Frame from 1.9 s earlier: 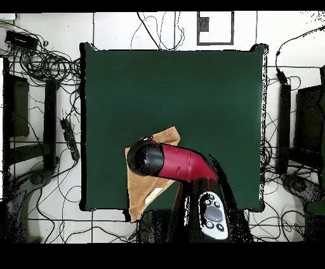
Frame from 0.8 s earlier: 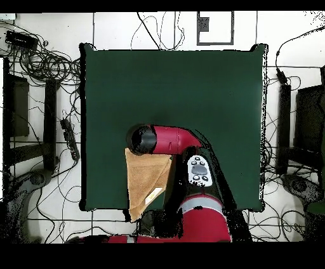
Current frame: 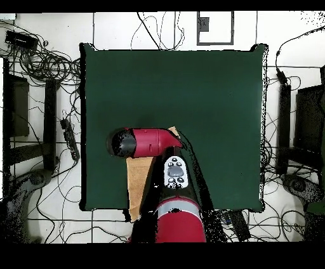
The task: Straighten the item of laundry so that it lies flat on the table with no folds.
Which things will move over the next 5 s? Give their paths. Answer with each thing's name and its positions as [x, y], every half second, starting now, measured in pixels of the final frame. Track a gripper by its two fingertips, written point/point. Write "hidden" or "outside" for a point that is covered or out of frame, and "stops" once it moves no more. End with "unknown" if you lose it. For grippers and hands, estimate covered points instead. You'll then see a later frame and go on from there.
gripper: [136, 136]/[144, 141] [131, 135]/[140, 140] [128, 137]/[137, 142] [125, 142]/[133, 146] [125, 142]/[133, 146] [125, 142]/[133, 147] [128, 141]/[137, 146] [131, 143]/[139, 148] [131, 150]/[140, 155] [126, 156]/[135, 160] [125, 157]/[133, 161]

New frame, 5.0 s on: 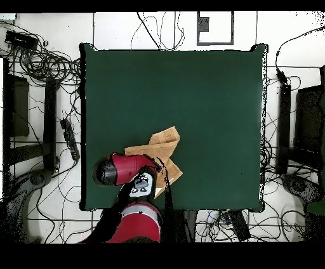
tan towel: [151, 169] [150, 168] [149, 167] [148, 167] [147, 166] [144, 164] [135, 155] [128, 141] [127, 134] stops
gripper: [125, 157]/[133, 161] [125, 155]/[130, 158] [127, 156]/[127, 156] [127, 156]/[127, 156] [127, 155]/[127, 155] [125, 149]/[125, 149] [116, 133]/[116, 133] [107, 123]/[107, 123] [111, 110]/[111, 110] [114, 104]/[119, 107] [119, 109]/[127, 114]

